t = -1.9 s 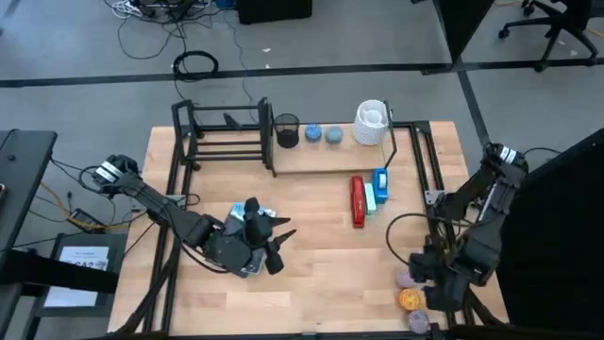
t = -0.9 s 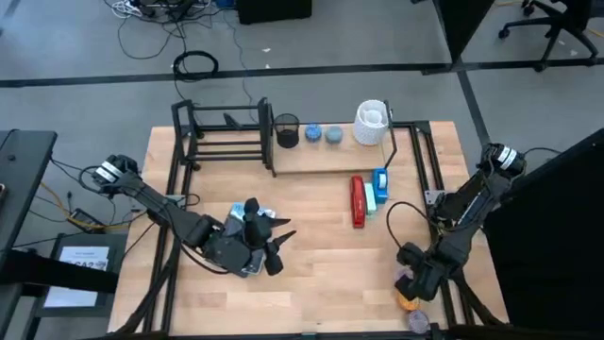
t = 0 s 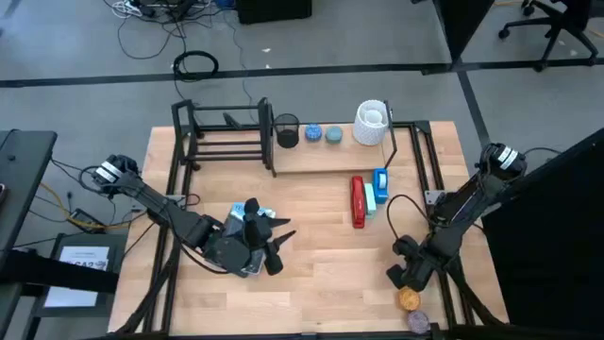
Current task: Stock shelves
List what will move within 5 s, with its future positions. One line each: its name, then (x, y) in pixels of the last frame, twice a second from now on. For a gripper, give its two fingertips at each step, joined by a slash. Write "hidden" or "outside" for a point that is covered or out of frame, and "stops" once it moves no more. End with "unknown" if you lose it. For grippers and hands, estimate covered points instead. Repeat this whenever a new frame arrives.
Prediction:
right gripper: (409, 288)/(408, 262) (410, 290)/(405, 264) (414, 289)/(402, 267) (420, 286)/(401, 272) (423, 285)/(401, 274) (423, 286)/(402, 273) (422, 286)/(403, 273) (420, 288)/(404, 274) (416, 287)/(401, 270) (414, 283)/(399, 266) (394, 259)/(382, 242)

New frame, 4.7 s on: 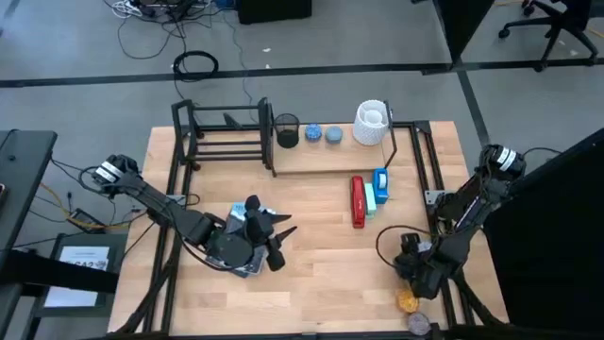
pink round tin: hidden hidden hidden (318, 161) (314, 155) (310, 149) (307, 145) stops
left gripper: (292, 216)/(297, 226) (289, 211)/(295, 221) (287, 206)/(294, 216) (285, 201)/(292, 212) (284, 198)/(291, 209) (283, 196)/(291, 205) (282, 194)/(291, 204) (284, 198)/(292, 207) stops
right gripper: (413, 281)/(398, 264) (381, 245)/(371, 227) (349, 208)/(344, 190) (317, 171)/(316, 152) (313, 165)/(312, 146) (309, 159)/(309, 140) (305, 160)/(306, 138) (315, 197)/(317, 165) (373, 261)/(368, 228) (398, 257)/(380, 221) (406, 259)/(383, 225)

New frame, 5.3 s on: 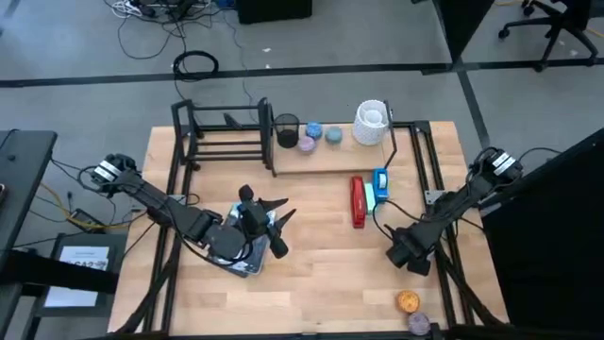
orange round tin: (408, 301) (408, 301) (408, 301) (408, 301) (408, 301) (408, 301) (408, 301) (406, 302) (403, 302) (401, 303) (396, 306)
left gripper: (288, 199)/(296, 209) (288, 199)/(296, 209) (288, 196)/(296, 206) (290, 194)/(297, 202) (291, 196)/(298, 205) (291, 200)/(298, 210) (294, 203)/(300, 213) (296, 204)/(302, 214) stops
right gripper: (406, 259)/(384, 225) (394, 248)/(377, 225) (355, 204)/(348, 182) (329, 163)/(329, 144) (325, 162)/(327, 140) (334, 189)/(331, 161) (405, 279)/(386, 255) (419, 304)/(398, 282) (416, 310)/(396, 288) (413, 316)/(394, 294) (404, 316)/(390, 293)

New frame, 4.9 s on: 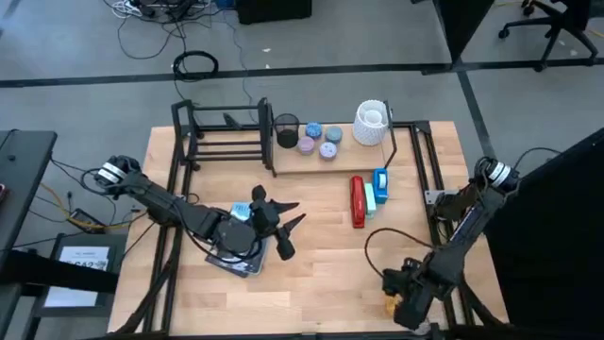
orange round tin: (396, 306) (396, 306) (389, 298) (381, 274) (380, 272) hidden hidden hidden hidden (345, 151) hidden
left gripper: (300, 203)/(307, 213) (301, 207)/(308, 216) (301, 207)/(308, 216) (302, 209)/(308, 218) (305, 216)/(311, 227) stops
right gripper: (404, 316)/(390, 293) (407, 314)/(393, 292) (398, 306)/(384, 286) (384, 286)/(375, 263) (383, 283)/(374, 264) (384, 283)/(374, 264) (381, 282)/(371, 264) (361, 258)/(353, 239) (346, 199)/(343, 180) (341, 162)/(342, 140) (344, 189)/(342, 161)

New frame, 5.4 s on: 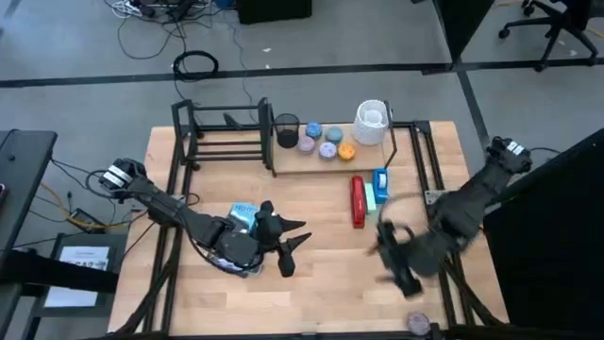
right gripper: (377, 280)/(368, 251) (423, 334)/(407, 311) (423, 336)/(405, 320) (416, 327)/(398, 310) (402, 287)/(388, 265) (392, 254)/(381, 234) (380, 248)/(372, 229) (367, 201)/(364, 182) (364, 168)/(363, 148) stops

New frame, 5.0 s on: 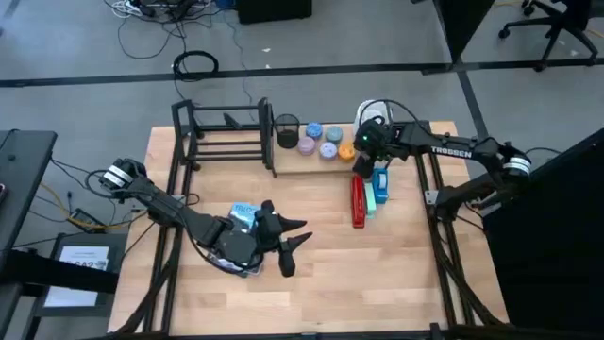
left gripper: (308, 222)/(313, 232) (307, 223)/(313, 233) (307, 225)/(312, 235) (307, 225)/(312, 235) (308, 223)/(313, 233) (308, 223)/(313, 234) (290, 230)/(290, 240) (254, 234)/(247, 244) (238, 242)/(229, 250) stops
right gripper: (364, 166)/(365, 146) (364, 166)/(365, 146) (363, 166)/(364, 146) (365, 167)/(363, 146) (362, 168)/(359, 146) (361, 169)/(359, 144) (338, 200)/(334, 170) (305, 244)/(296, 218) (282, 257)/(274, 233) (273, 255)/(269, 231) (274, 250)/(270, 231)

